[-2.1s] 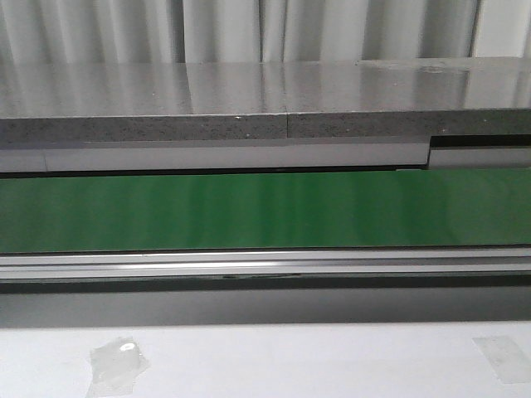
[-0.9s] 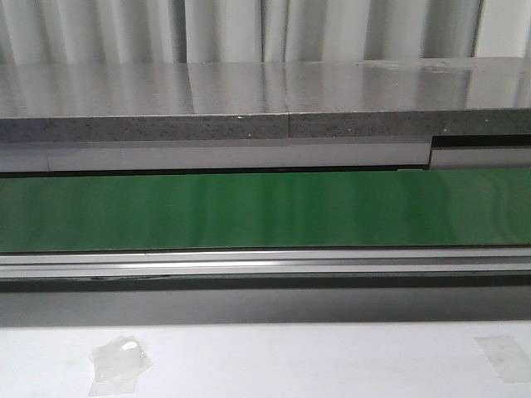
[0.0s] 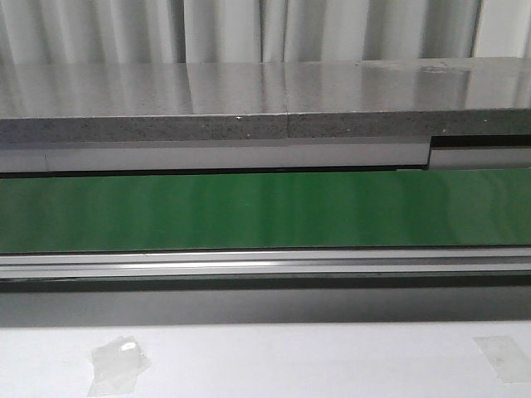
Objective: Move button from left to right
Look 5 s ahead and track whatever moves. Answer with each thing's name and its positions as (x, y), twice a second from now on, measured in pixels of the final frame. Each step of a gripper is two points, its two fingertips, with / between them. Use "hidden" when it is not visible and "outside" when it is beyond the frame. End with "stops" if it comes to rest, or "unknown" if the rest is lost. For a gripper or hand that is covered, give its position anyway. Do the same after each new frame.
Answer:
black push button with yellow cap: hidden hidden hidden (9, 189) (38, 198) (78, 201) (126, 201) (179, 200) (230, 199) (281, 198) (332, 197)

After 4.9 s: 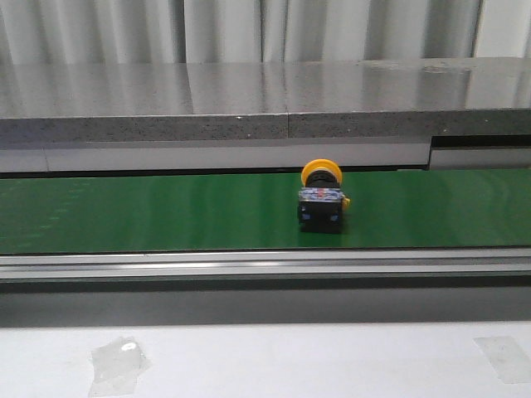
black push button with yellow cap: (322, 197) (370, 196) (406, 195) (428, 193) (459, 143) (526, 56) hidden hidden hidden hidden hidden
robot's right gripper: outside (469, 81)/outside (413, 144)/(473, 159) (424, 190)/(457, 197) (436, 120)/(464, 125) outside outside outside outside outside outside

